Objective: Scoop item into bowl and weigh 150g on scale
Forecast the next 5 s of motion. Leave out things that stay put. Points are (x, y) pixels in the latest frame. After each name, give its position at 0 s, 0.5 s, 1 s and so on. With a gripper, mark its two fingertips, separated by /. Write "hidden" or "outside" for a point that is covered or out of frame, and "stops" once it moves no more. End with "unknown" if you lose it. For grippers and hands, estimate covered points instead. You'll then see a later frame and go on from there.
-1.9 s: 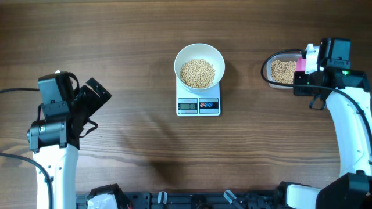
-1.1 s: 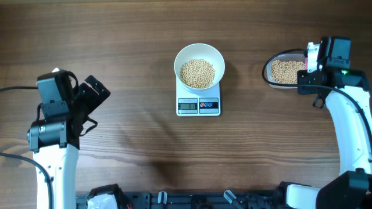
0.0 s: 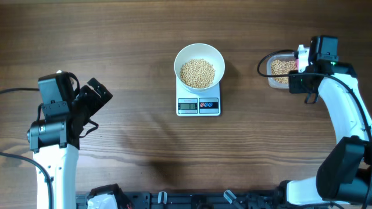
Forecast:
pink scoop: (301, 66) (294, 67) (288, 69) (288, 71) (289, 73) (292, 73) (294, 71) (297, 67) (298, 63) (287, 58) (260, 57)
robot's right gripper: (299, 84)/(299, 84) (289, 86)/(289, 86) (281, 86)/(281, 86) (283, 88)/(283, 88) (288, 88)/(288, 88) (290, 87)/(290, 87) (297, 84)/(297, 84) (302, 84)/(302, 84) (304, 80)/(304, 80) (302, 79)/(302, 79) (273, 75)/(273, 75)

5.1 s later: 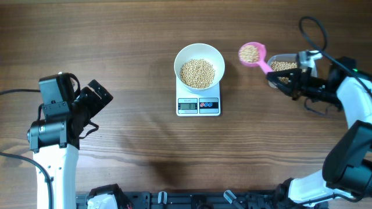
pink scoop: (255, 57) (223, 56) (207, 50) (206, 51) (204, 55) (203, 54) (202, 52) (231, 36) (291, 32) (295, 59) (295, 63)
robot's right gripper: (267, 75)/(267, 76) (237, 75)/(237, 75) (211, 71)/(212, 71) (218, 67)/(218, 67) (215, 74)/(215, 74) (217, 73)/(218, 73) (213, 75)/(214, 75) (244, 55)/(245, 55) (296, 58)/(296, 58) (292, 81)/(292, 81) (298, 82)/(299, 82)

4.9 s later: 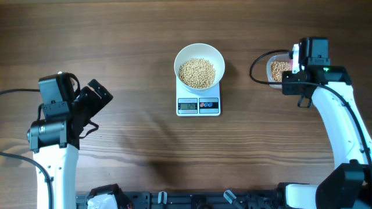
pink scoop: (295, 63) (295, 64) (294, 64) (294, 64) (291, 66) (288, 67) (286, 69) (286, 70) (293, 69) (299, 67) (285, 58)
robot's right gripper: (295, 83)/(296, 83) (298, 83)/(298, 83) (293, 83)/(293, 83) (294, 83)/(294, 83) (293, 84)/(294, 84) (285, 85)/(285, 85) (280, 90)/(281, 90) (282, 90)/(283, 90) (291, 88)/(292, 88) (302, 84)/(302, 84) (303, 74)/(303, 74)

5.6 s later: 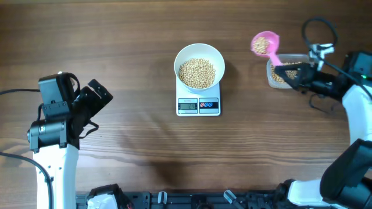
pink scoop: (267, 46) (222, 41) (202, 56) (203, 53) (204, 51) (215, 49) (228, 48) (281, 46) (302, 59) (304, 68) (303, 69)
robot's right gripper: (272, 69)/(272, 69) (228, 65)/(228, 65) (211, 76)/(211, 76) (210, 77)/(211, 77) (218, 75)/(218, 75) (217, 74)/(217, 74) (235, 68)/(235, 68) (287, 63)/(288, 63) (307, 79)/(307, 79) (307, 87)/(307, 87) (308, 85)/(308, 85)

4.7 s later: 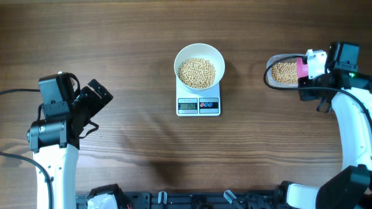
robot's left gripper: (82, 110)/(104, 89) (82, 110)/(104, 89) (82, 110)/(104, 89) (81, 109)/(104, 88) (132, 103)/(152, 95) (160, 111)/(179, 110) (148, 110)/(171, 106) stops

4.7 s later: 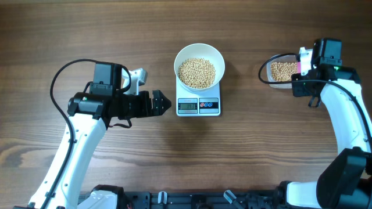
pink scoop: (302, 69) (299, 70) (291, 71) (287, 70) (284, 69) (282, 70) (285, 71) (293, 70) (292, 70) (299, 72) (299, 71)
robot's right gripper: (304, 85)/(305, 85) (302, 88)/(303, 88) (293, 91)/(293, 91) (286, 89)/(286, 89) (280, 87)/(280, 87) (279, 87)/(279, 87) (285, 84)/(285, 84) (294, 84)/(294, 84) (293, 86)/(294, 86) (298, 87)/(298, 87) (298, 87)/(299, 87)

